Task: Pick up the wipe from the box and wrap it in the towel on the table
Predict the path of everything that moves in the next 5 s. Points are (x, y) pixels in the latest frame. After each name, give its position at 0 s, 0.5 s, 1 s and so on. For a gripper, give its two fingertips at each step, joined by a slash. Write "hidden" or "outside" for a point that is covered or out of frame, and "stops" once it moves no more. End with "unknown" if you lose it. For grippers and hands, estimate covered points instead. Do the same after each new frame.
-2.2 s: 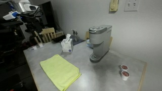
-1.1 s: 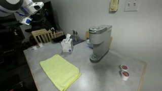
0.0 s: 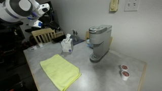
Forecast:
white wipe: (67, 39) (67, 39) (67, 39) (67, 39) (67, 39) (67, 39) (67, 39) (68, 39) (67, 37) (67, 36) (67, 33)
gripper: (60, 30)/(54, 30) (64, 29)/(58, 28) (63, 30)/(57, 29) (65, 34)/(59, 33) (71, 34)/(65, 33) (71, 36)/(65, 35) (70, 37)/(66, 36) (69, 36)/(68, 36) (68, 34)/(68, 34) (67, 29)/(67, 29) (68, 25)/(68, 25)

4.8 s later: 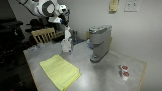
white wipe: (67, 34) (67, 31) (68, 28) (66, 27) (64, 30) (62, 36) (59, 48) (57, 53) (56, 57) (56, 59) (56, 59)
gripper: (67, 27)/(67, 27) (69, 22)/(69, 22) (68, 19)/(68, 19) (67, 18)/(67, 18) (64, 18)/(64, 18) (62, 24)/(62, 24) (59, 38)/(59, 38) (56, 44)/(56, 43) (55, 49)/(55, 49) (57, 54)/(57, 54) (58, 57)/(56, 54)

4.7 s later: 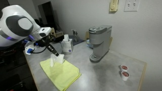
gripper: (58, 55)/(57, 54) (58, 57)/(55, 54) (57, 57)/(55, 54) (57, 60)/(57, 59) (57, 61)/(57, 60) (54, 57)/(52, 53) (52, 53)/(49, 49) (53, 56)/(49, 52) (53, 59)/(49, 54) (53, 60)/(49, 56) (55, 67)/(52, 61)

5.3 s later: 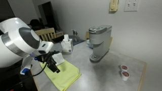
gripper: (59, 71)/(55, 64) (63, 77)/(58, 69) (64, 77)/(58, 69) (63, 76)/(58, 68) (69, 80)/(64, 71) (65, 81)/(59, 72) (66, 81)/(59, 73) (68, 79)/(61, 71) (68, 82)/(60, 74) (70, 86)/(61, 78) (73, 86)/(64, 78)

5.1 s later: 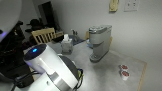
yellow-green towel: (62, 73) (62, 72) (61, 72) (61, 72) (61, 72) (60, 69) (59, 67) (58, 65) (56, 63) (55, 62) (54, 61)
gripper: (73, 85)/(64, 78) (74, 86)/(65, 78) (74, 88)/(66, 80) (74, 85)/(70, 81) (70, 79)/(70, 79) (71, 71)/(70, 71) (67, 63)/(67, 62) (61, 58)/(61, 58) (57, 55)/(57, 55) (55, 53)/(55, 53) (52, 51)/(52, 51)

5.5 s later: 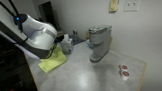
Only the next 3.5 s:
yellow-green towel: (53, 60) (51, 61) (50, 62) (48, 64) stops
gripper: (48, 50)/(48, 49) (45, 50)/(45, 50) (41, 58)/(41, 58) (40, 63)/(40, 62) (44, 61)/(40, 57) (49, 56)/(43, 50) (51, 54)/(46, 47) (49, 57)/(44, 50)

